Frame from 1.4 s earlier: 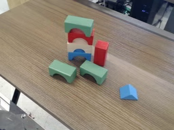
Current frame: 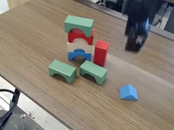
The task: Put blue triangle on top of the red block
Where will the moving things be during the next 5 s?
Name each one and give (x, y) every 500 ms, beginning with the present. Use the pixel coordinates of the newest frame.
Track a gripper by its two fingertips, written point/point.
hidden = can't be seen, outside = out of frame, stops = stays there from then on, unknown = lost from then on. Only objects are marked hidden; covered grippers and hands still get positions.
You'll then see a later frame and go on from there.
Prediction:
blue triangular block: (129, 93) (129, 93) (129, 93) (129, 93) (129, 93) (129, 93) (128, 93) (124, 74) (121, 55) (116, 45) (111, 43)
black robot gripper: (132, 51)/(130, 36) (132, 68)/(130, 51) (132, 85)/(129, 66) (131, 99)/(128, 78) (130, 100)/(127, 79) (130, 102)/(127, 85) (128, 99)/(127, 88) (123, 79)/(124, 69) (119, 59)/(121, 50) (113, 48)/(116, 41) (108, 46)/(111, 38)

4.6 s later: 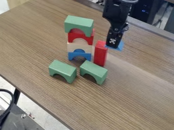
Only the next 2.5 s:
blue triangular block: (115, 44) (110, 42) (108, 41) (107, 41) (106, 41) (105, 40)
black robot gripper: (112, 47)/(115, 40) (107, 45)/(110, 38) (105, 44)/(108, 37) (104, 44)/(107, 37) (103, 44)/(106, 37) (102, 44)/(105, 36)

